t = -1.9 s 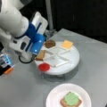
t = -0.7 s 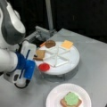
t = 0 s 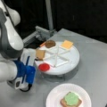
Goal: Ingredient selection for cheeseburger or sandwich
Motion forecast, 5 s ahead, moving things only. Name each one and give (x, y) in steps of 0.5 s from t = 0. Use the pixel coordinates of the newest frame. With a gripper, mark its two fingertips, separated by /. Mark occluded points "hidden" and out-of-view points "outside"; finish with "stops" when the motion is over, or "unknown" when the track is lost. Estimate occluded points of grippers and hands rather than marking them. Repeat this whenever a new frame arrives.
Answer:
red tomato slice: (44, 67) (44, 67) (44, 67) (44, 67) (44, 67) (44, 67) (44, 67) (45, 67) (45, 66) (42, 62) (43, 59)
gripper: (34, 74)/(38, 60) (36, 73)/(39, 59) (39, 72)/(42, 58) (42, 71)/(44, 58) (42, 71)/(45, 58) (43, 71)/(46, 58) (42, 71)/(45, 58) (43, 67)/(44, 63) (43, 66)/(43, 65) (41, 64)/(41, 63) (38, 57)/(38, 56)

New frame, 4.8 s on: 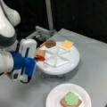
red tomato slice: (40, 58) (48, 61) (56, 63) (65, 70) (73, 79) (77, 84) (78, 88) (78, 92) (77, 95) (77, 97) (76, 99)
gripper: (38, 59)/(38, 58) (40, 56)/(41, 55) (50, 59)/(51, 58) (62, 71)/(62, 69) (69, 80)/(70, 79) (75, 84)/(75, 83) (74, 91)/(75, 90) (75, 92)/(75, 91) (74, 95)/(75, 94) (74, 98)/(75, 97) (74, 99)/(74, 98)

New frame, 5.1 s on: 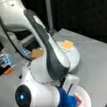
red tomato slice: (76, 99) (73, 99) (72, 100) (72, 100) (72, 100) (74, 97) stops
gripper: (73, 99)/(74, 98) (71, 99)/(71, 98) (69, 100)/(70, 99) (69, 100)/(70, 98) (70, 100)/(70, 99) (69, 102)/(71, 96) (67, 105)/(73, 91) (63, 104)/(69, 88) (58, 89)/(66, 72) (61, 70)/(70, 55) (53, 54)/(64, 44)

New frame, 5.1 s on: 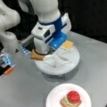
gripper: (52, 53)/(63, 43) (56, 47)/(65, 38) (57, 48)/(66, 39) (57, 52)/(65, 43) (55, 54)/(63, 45) (54, 54)/(62, 45) (52, 57)/(60, 49) (52, 58)/(60, 50) (52, 58)/(60, 50) (53, 59)/(61, 51) (54, 59)/(61, 51)

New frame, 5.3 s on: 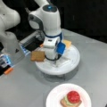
plain bread slice: (38, 56) (39, 60) (39, 62) (42, 64) (43, 66) (44, 66) stops
brown meat patty: hidden (44, 47) (42, 48) (40, 51) (39, 53) (38, 53) stops
yellow cheese slice: (66, 44) (60, 43) hidden hidden (51, 44) (51, 44) stops
gripper: (55, 60)/(59, 51) (57, 61)/(57, 52) (58, 61)/(57, 52) (59, 61)/(57, 52) (61, 60)/(56, 52) (61, 60)/(56, 52) (60, 57)/(56, 49) (57, 54)/(55, 45) (51, 48)/(54, 40) (42, 53)/(47, 41) (36, 55)/(43, 43)

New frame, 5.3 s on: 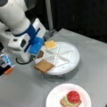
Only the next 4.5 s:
gripper: (35, 58)/(43, 46) (32, 61)/(40, 48) (31, 65)/(37, 52) (34, 69)/(40, 55) (36, 72)/(41, 58) (36, 72)/(41, 59) (37, 74)/(41, 61) (38, 74)/(42, 61) (40, 73)/(44, 60) (40, 72)/(44, 59)

